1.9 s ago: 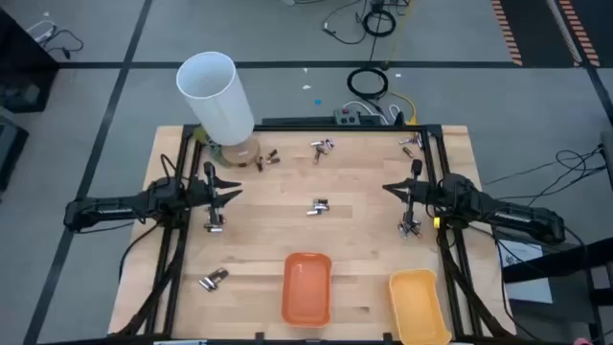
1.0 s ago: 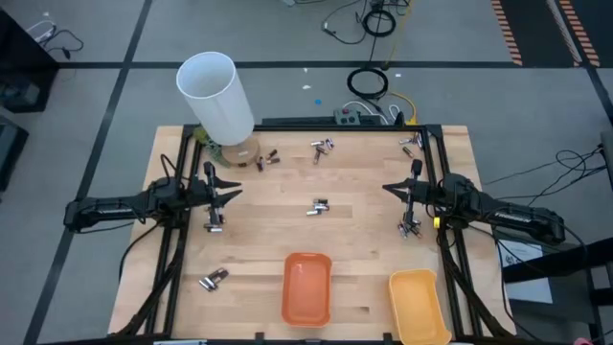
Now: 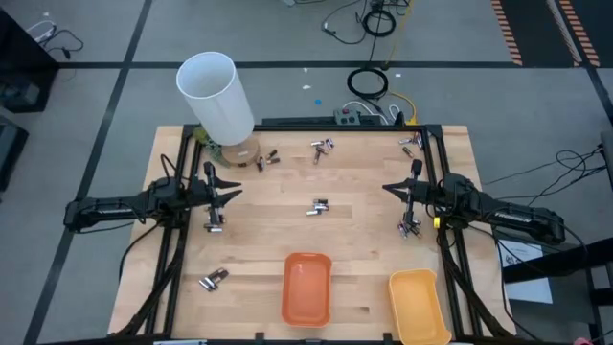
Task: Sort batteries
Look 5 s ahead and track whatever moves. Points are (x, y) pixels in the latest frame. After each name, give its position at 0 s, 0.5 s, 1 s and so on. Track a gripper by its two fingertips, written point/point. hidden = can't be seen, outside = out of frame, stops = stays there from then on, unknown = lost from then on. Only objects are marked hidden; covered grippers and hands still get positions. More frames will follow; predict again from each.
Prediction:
robot's left gripper: (243, 185)/(244, 191) (243, 185)/(244, 191) (243, 185)/(244, 191) (243, 185)/(244, 191) (241, 182)/(242, 187) (238, 178)/(237, 183) (261, 177)/(262, 183) (270, 179)/(271, 185) stops
robot's right gripper: (382, 187)/(382, 187) (382, 187)/(382, 187) (382, 187)/(382, 187) (382, 186)/(382, 186) (384, 181)/(384, 181) (387, 172)/(387, 172) (398, 151)/(403, 146) (395, 158)/(404, 150) (402, 156)/(411, 150) stops

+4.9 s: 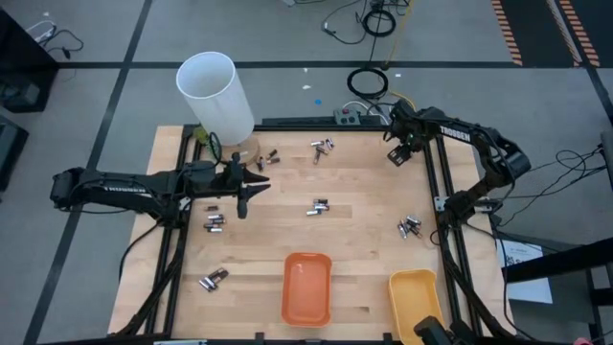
yellow tray: (419, 308) (419, 308) (419, 308) (419, 308) (417, 304) (414, 292) stops
robot's right gripper: (403, 156)/(411, 148) (403, 156)/(411, 149) (403, 157)/(411, 151) (400, 169)/(406, 165) (382, 162)/(382, 162) (381, 140)/(381, 140) (391, 139)/(391, 139) (401, 157)/(402, 157) (399, 156)/(407, 151) (389, 155)/(397, 151) (350, 160)/(357, 156)

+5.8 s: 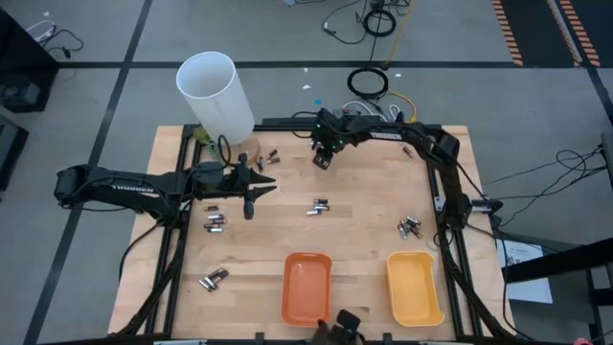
black and copper battery: hidden hidden hidden hidden hidden (306, 254) hidden hidden hidden (319, 287) (318, 285)
robot's right gripper: (320, 154)/(325, 146) (322, 154)/(325, 147) (324, 156)/(325, 153) (329, 148)/(329, 147) (325, 174)/(326, 173) (314, 241)/(314, 240) (311, 271)/(311, 270) (314, 270)/(314, 269) (315, 271)/(314, 265) (308, 262)/(307, 252) (320, 211)/(320, 202)

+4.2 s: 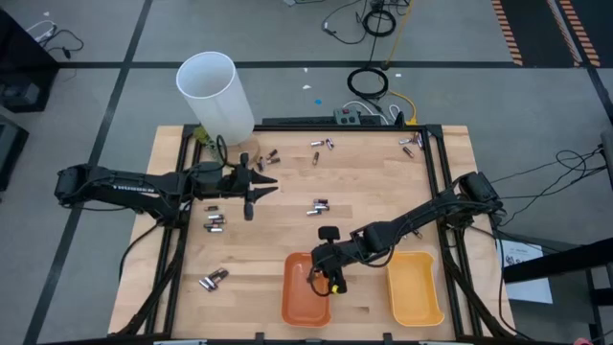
black and copper battery: hidden (408, 226) (408, 226) (408, 226) (408, 226) (408, 226) (408, 226) (407, 227) (392, 219) hidden hidden
silver battery: (402, 230) (402, 230) (402, 230) (402, 230) (402, 230) (402, 231) (401, 233) (402, 234) (393, 237) (379, 243) (367, 248)
robot's left gripper: (278, 181)/(279, 187) (277, 183)/(278, 189) (274, 192)/(275, 198) stops
robot's right gripper: (315, 271)/(314, 263) (312, 238)/(311, 228) (346, 203)/(347, 195) (390, 208)/(396, 202) (401, 218)/(407, 213) (399, 224)/(406, 220) (398, 225)/(405, 221) (401, 223)/(403, 222) (389, 215)/(390, 214) (346, 203)/(346, 202) (314, 246)/(314, 245)

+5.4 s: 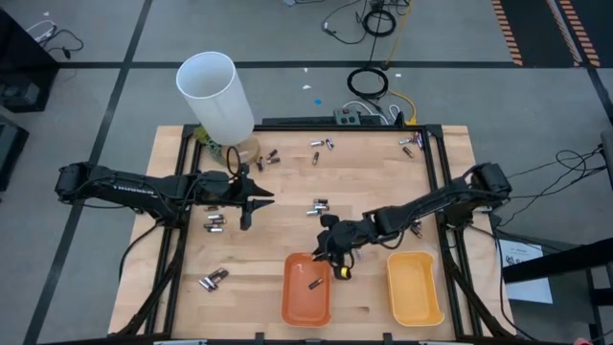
black and copper battery: (317, 258) (319, 263) (319, 265) stops
silver battery: (357, 252) hidden hidden (347, 256) (349, 255) (353, 253) (357, 251) (362, 249) (368, 247) (374, 245) (381, 242)
robot's right gripper: (314, 258)/(313, 257) (315, 264)/(315, 261) (316, 266)/(315, 260) (307, 249)/(306, 242) (302, 205)/(302, 199) (323, 163)/(326, 159) (323, 193)/(324, 188) (321, 199)/(322, 194) stops

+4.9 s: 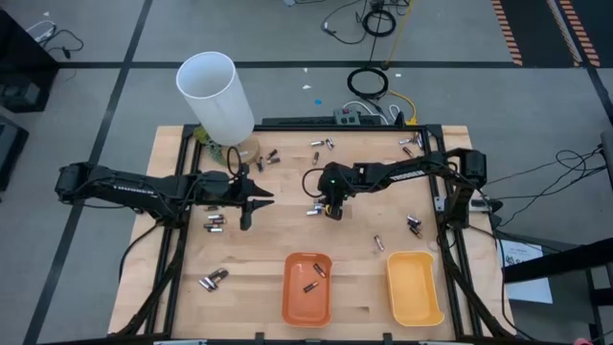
black and copper battery: (321, 201) (321, 201) (321, 201) (321, 201) hidden (311, 244) (312, 260) (313, 272) (307, 272) (301, 272) (301, 272)
silver battery: (379, 242) (386, 240) (393, 237) (401, 234) (408, 231) (408, 231) hidden hidden (408, 231) stops
silver battery: (314, 213) (314, 213) (314, 213) (311, 224) (307, 238) (304, 246) hidden hidden hidden hidden hidden
silver battery: (322, 207) (322, 207) (322, 207) (317, 220) (312, 230) (309, 237) (309, 238) (311, 234) stops
robot's right gripper: (323, 200)/(324, 195) (322, 201)/(323, 196) (323, 201)/(323, 197) (324, 200)/(324, 197) (323, 187)/(324, 186) (313, 221)/(313, 220) (314, 266)/(314, 264) (316, 273)/(314, 264) (321, 237)/(322, 225) (379, 165)/(384, 159) (394, 151)/(403, 144)

